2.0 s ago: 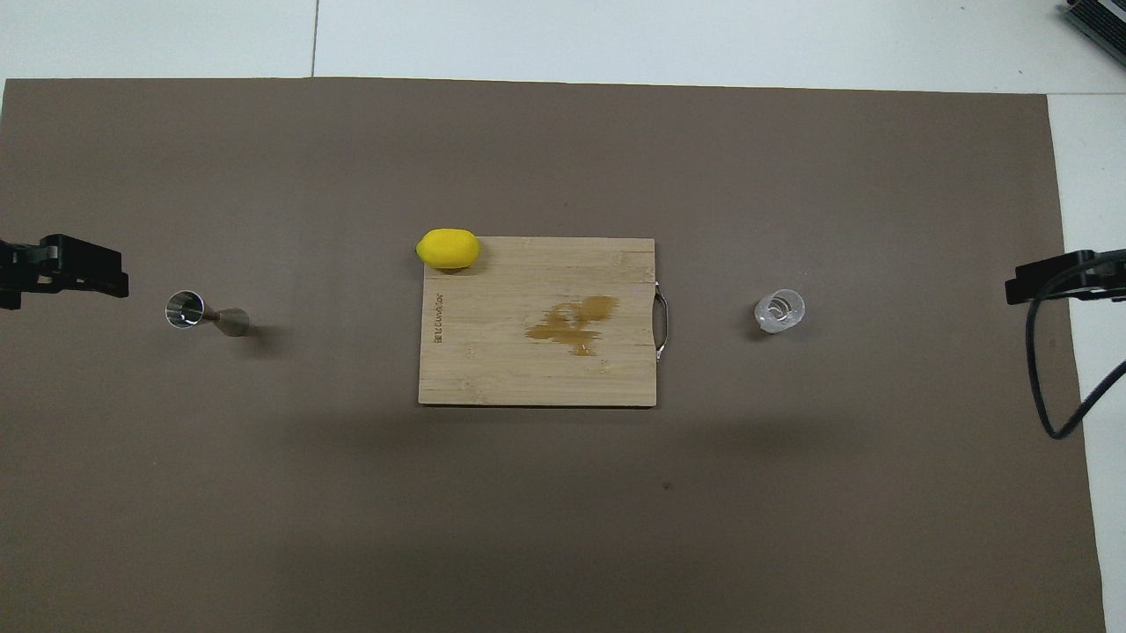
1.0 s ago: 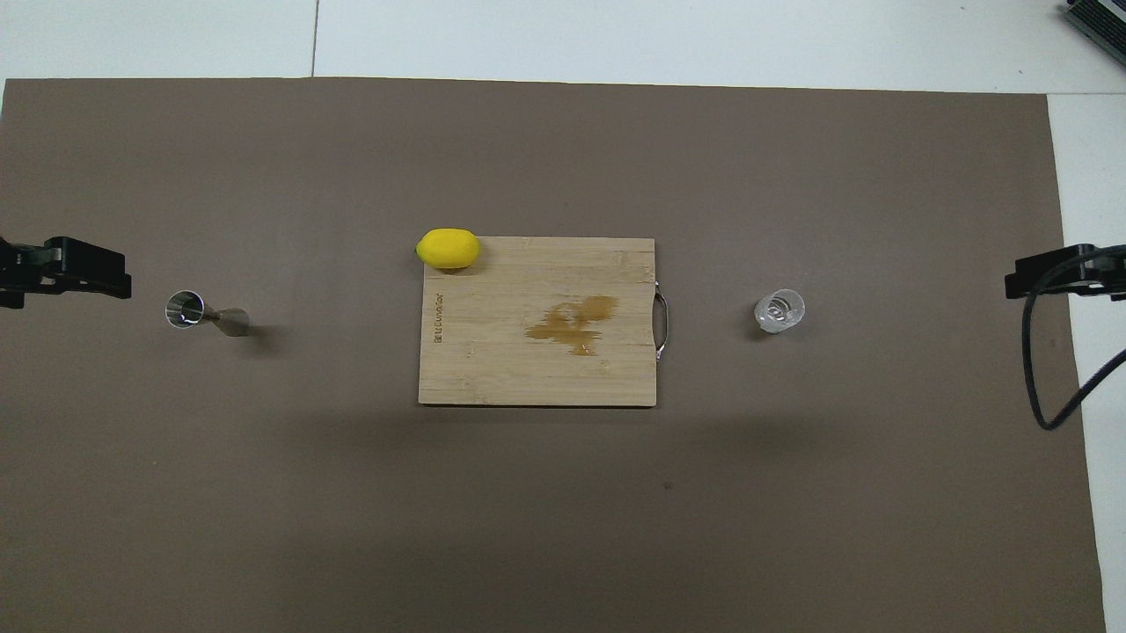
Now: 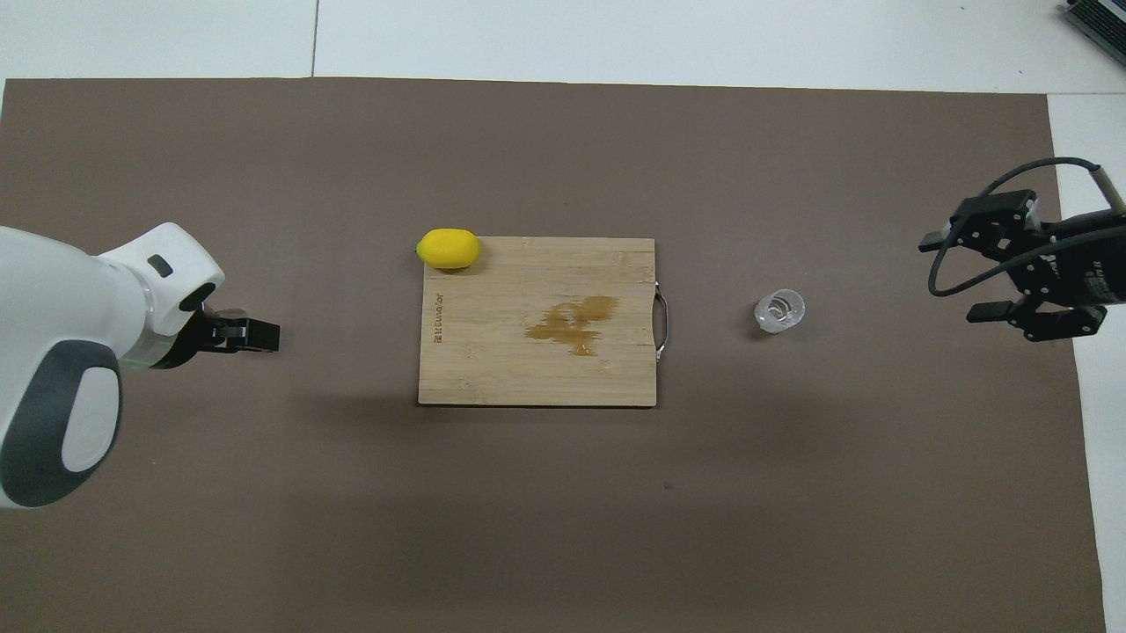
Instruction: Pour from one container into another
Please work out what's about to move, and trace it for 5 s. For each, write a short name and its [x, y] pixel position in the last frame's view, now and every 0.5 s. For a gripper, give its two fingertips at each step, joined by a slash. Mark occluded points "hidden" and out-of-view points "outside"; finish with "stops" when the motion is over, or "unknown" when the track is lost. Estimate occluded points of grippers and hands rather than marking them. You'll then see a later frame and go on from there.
robot's left gripper: [275, 345]/[199, 344] [279, 354]/[204, 350] [280, 356]/[204, 350] [266, 351]/[206, 315] [184, 327]/[144, 269] [157, 316]/[132, 257] [163, 337]/[151, 277] [179, 339]/[172, 280] [192, 357]/[189, 296] [191, 352]/[185, 293] [201, 337]/[191, 275]
robot's right gripper: [952, 309]/[914, 241] [928, 300]/[926, 220] [910, 304]/[916, 224] [892, 315]/[895, 245] [856, 327]/[856, 264] [833, 344]/[835, 284] [802, 339]/[804, 280] [794, 338]/[796, 278] [785, 342]/[787, 283] [783, 344]/[784, 286] [770, 343]/[772, 285]

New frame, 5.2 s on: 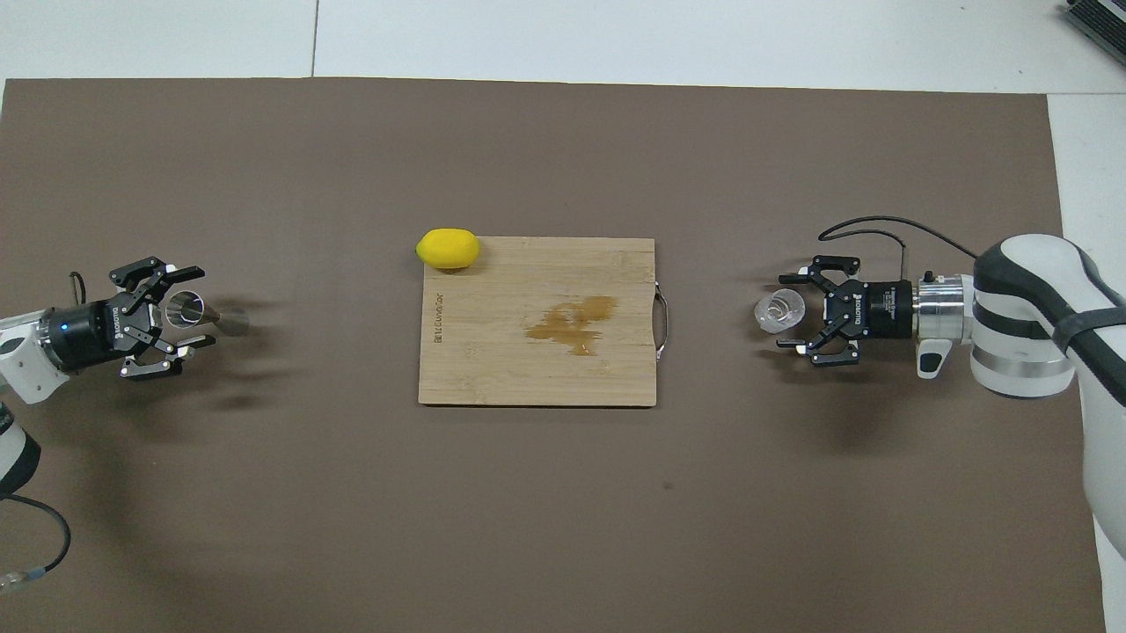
metal jigger: [208, 315] [208, 315] [208, 315] [206, 313] [206, 309] [237, 308] [312, 306] [408, 314] [492, 324] [552, 322] [572, 316]
small clear glass: [779, 311] [779, 311] [779, 311] [779, 311] [779, 311] [779, 310] [778, 309] [788, 296] [804, 275] [801, 265] [766, 264]
robot's left gripper: [207, 335]/[197, 273] [193, 336]/[181, 274] [197, 331]/[187, 278] [199, 323]/[191, 284] [196, 316]/[189, 282] [219, 316]/[214, 281] [305, 309]/[306, 271] [416, 326]/[416, 288] [491, 330]/[488, 291] [578, 330]/[568, 293] [588, 321]/[575, 287]
robot's right gripper: [772, 341]/[774, 283] [769, 337]/[770, 287] [767, 333]/[769, 289] [768, 332]/[770, 288] [768, 332]/[770, 288] [763, 330]/[764, 291] [759, 326]/[761, 295] [763, 317]/[764, 285] [788, 293]/[791, 258] [774, 288]/[777, 251] [742, 286]/[744, 249]

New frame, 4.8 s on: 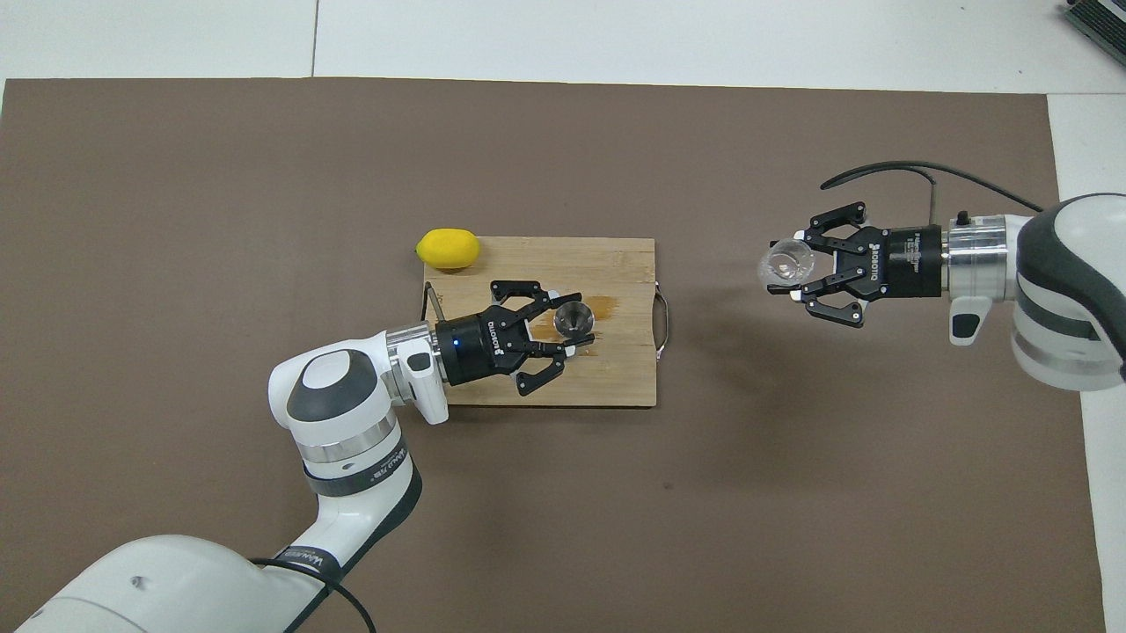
small clear glass: [786, 264] [737, 266] [702, 278] [679, 284] [663, 289] [649, 287] [632, 283] [618, 286] [614, 283] [606, 279] [597, 280]
robot's left gripper: [589, 326]/[576, 291] [587, 315]/[572, 281] [583, 313]/[569, 279] [583, 314]/[568, 278] [576, 332]/[549, 270] [513, 332]/[488, 271] [410, 345]/[391, 280] [289, 380]/[282, 312] [176, 386]/[182, 317] [95, 381]/[117, 306] [31, 397]/[62, 315]
robot's right gripper: [756, 286]/[758, 249] [719, 289]/[719, 251] [686, 304]/[682, 266] [664, 310]/[659, 272] [650, 322]/[644, 284] [639, 317]/[633, 278] [625, 306]/[620, 267] [618, 315]/[613, 276] [618, 308]/[614, 269] [609, 299]/[606, 261] [598, 306]/[595, 268]

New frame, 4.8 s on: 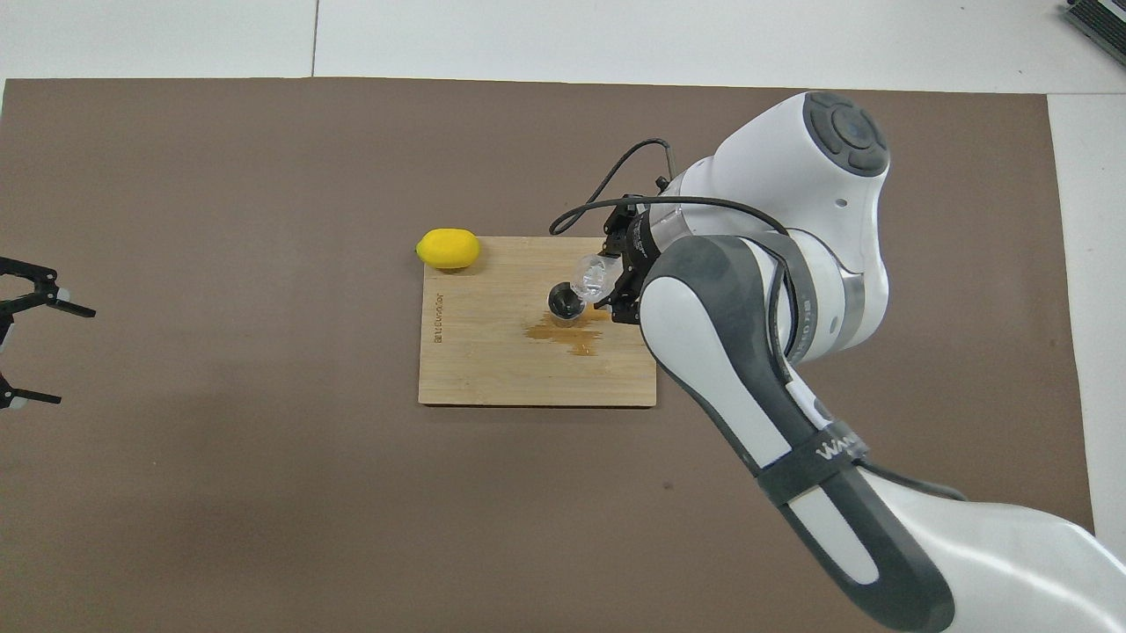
robot's left gripper: [52, 395]/[84, 315] [12, 411]/[25, 327] [31, 444]/outside [140, 421]/[63, 380] [134, 397]/[44, 376] [104, 371]/[5, 371] [116, 350]/[19, 350] [142, 290]/[53, 289] [140, 292]/[50, 302] [143, 284]/[52, 293] [142, 283]/[50, 292]

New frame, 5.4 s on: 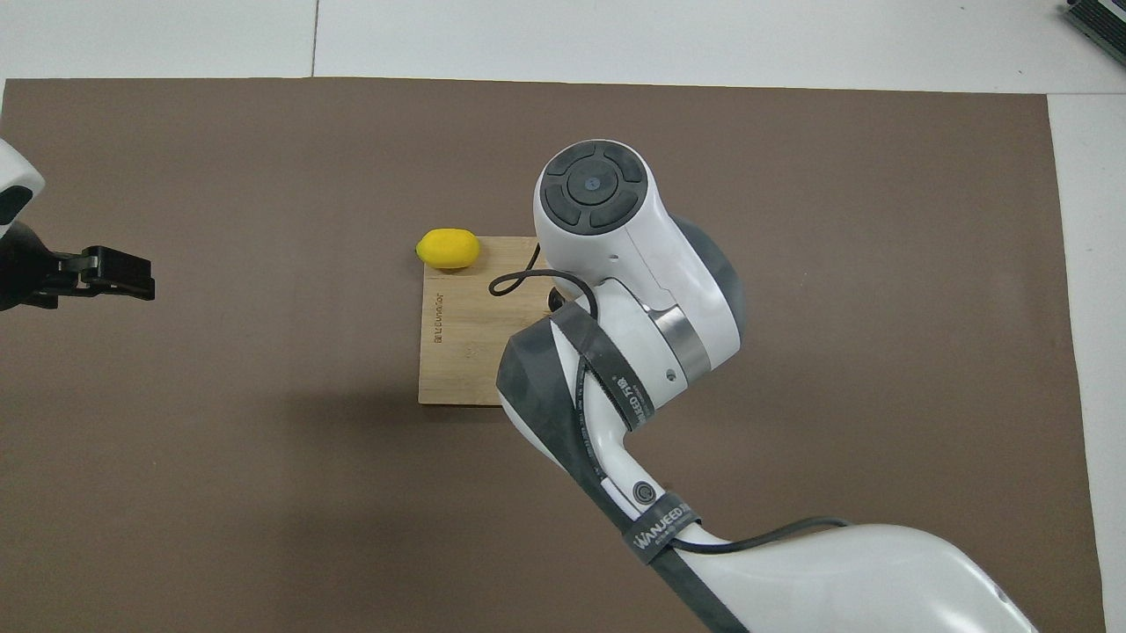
robot's right gripper: [601, 323]/[593, 286] [605, 322]/[596, 286] [605, 321]/[596, 284] [601, 321]/[592, 284] [603, 321]/[593, 285] [598, 321]/[588, 285] [604, 323]/[593, 287] [606, 324]/[593, 288] [593, 328]/[581, 293] [588, 304]/[580, 267] [615, 256]/[611, 217]

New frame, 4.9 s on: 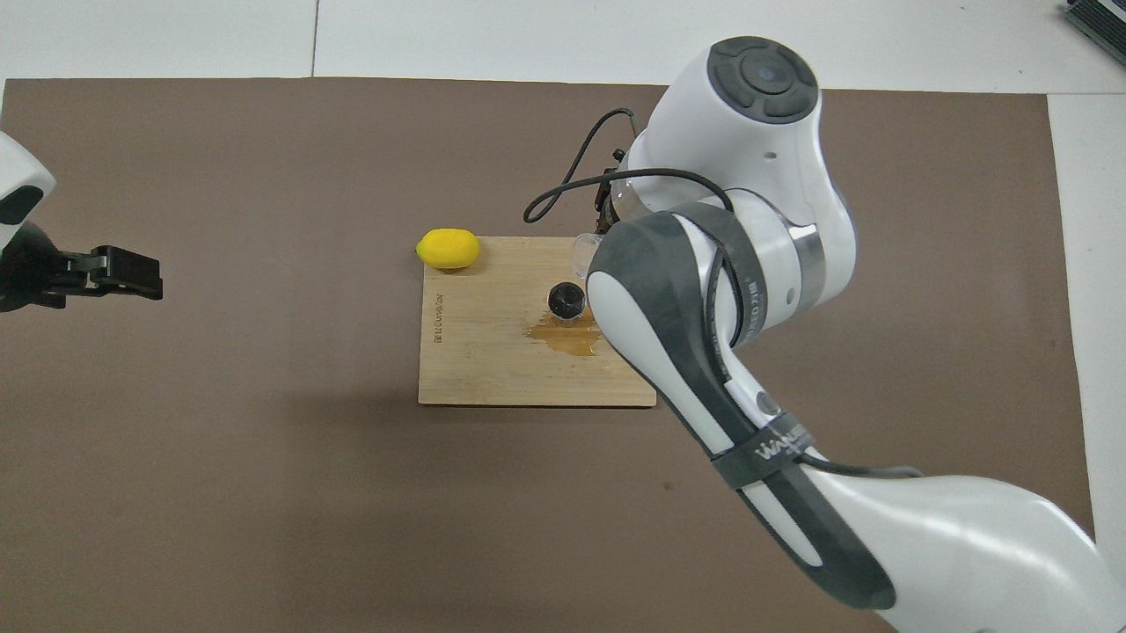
small clear glass: [595, 253] [707, 175] [740, 203] [772, 230] [795, 257] [795, 281] [807, 293] [816, 298] stops
robot's right gripper: [609, 268]/[604, 229] [698, 205]/[697, 165] [752, 214]/[753, 175] [773, 248]/[777, 211] [770, 281]/[771, 245] [777, 300]/[778, 267] [789, 307]/[791, 275] [796, 315]/[799, 283] [794, 320]/[795, 288] [797, 331]/[799, 272] [837, 331]/[830, 267]

